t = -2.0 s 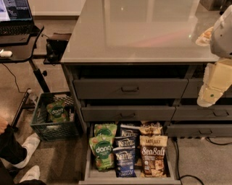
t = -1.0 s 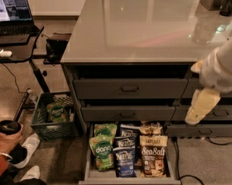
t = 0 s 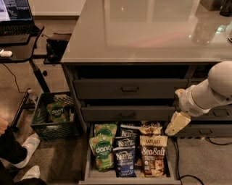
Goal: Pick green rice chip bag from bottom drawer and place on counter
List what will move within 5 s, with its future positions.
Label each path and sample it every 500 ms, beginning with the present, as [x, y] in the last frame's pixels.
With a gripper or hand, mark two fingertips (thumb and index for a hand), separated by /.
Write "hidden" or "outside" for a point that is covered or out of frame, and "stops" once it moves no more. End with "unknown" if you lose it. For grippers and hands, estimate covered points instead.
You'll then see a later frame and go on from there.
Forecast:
robot gripper: [168, 134]/[176, 92] [163, 138]/[170, 98] [152, 148]/[157, 111] [145, 153]/[149, 118] [142, 155]/[145, 123] [143, 156]/[145, 125] [146, 155]/[148, 123] [145, 155]/[147, 123] [140, 154]/[143, 123] [134, 153]/[138, 122] [130, 151]/[131, 120]
human hand: [7, 123]/[4, 132] [9, 124]/[6, 130] [15, 127]/[10, 124] [19, 129]/[14, 126] [14, 126]/[10, 129] [7, 123]/[4, 132] [7, 123]/[4, 132] [7, 123]/[4, 132] [7, 123]/[4, 132] [7, 123]/[3, 132] outside

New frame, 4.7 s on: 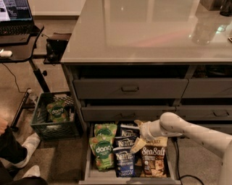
robot gripper: [132, 152]/[135, 121] [128, 151]/[129, 119] [126, 150]/[125, 118] [121, 150]/[120, 118] [115, 150]/[113, 119] [112, 150]/[109, 121] [110, 151]/[107, 124] [109, 151]/[107, 126] [107, 149]/[106, 128] [106, 147]/[104, 131] [104, 144]/[103, 134]

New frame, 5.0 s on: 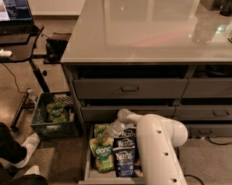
robot gripper: [104, 144]/[103, 134] [104, 146]/[103, 134] [104, 149]/[103, 133] [104, 152]/[103, 131] [105, 156]/[104, 130] [106, 161]/[104, 134] [110, 166]/[107, 137] [114, 170]/[111, 139] [115, 171]/[111, 140] [115, 172]/[111, 141] [113, 172]/[110, 141]

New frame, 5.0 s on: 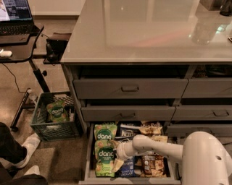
robot gripper: [113, 172]/[110, 141] [112, 173]/[109, 142] [109, 174]/[107, 144] [106, 175]/[104, 146] [104, 176]/[101, 147] [106, 175]/[102, 146] [108, 175]/[102, 146] stops

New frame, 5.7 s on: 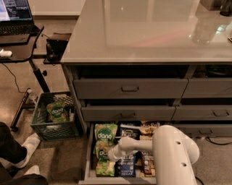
green Dang rice chip bag: [105, 158] [103, 154] stops
robot gripper: [108, 173]/[104, 147] [102, 162]/[100, 152] [99, 157]/[99, 154] [98, 156]/[98, 154] [98, 156]/[98, 154] [99, 161]/[101, 148] [101, 171]/[105, 139] [102, 171]/[105, 139] [102, 173]/[105, 142] [102, 174]/[105, 143] [102, 174]/[105, 144]

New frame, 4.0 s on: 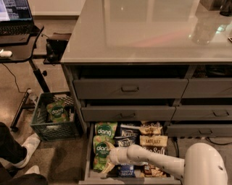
robot gripper: [102, 173]/[105, 142] [102, 174]/[105, 143] [102, 174]/[105, 144] [102, 175]/[105, 145] [101, 176]/[104, 146] [100, 176]/[104, 147] [99, 174]/[103, 149] [99, 173]/[102, 150] [98, 172]/[102, 150] [98, 172]/[102, 150] [98, 168]/[101, 147]

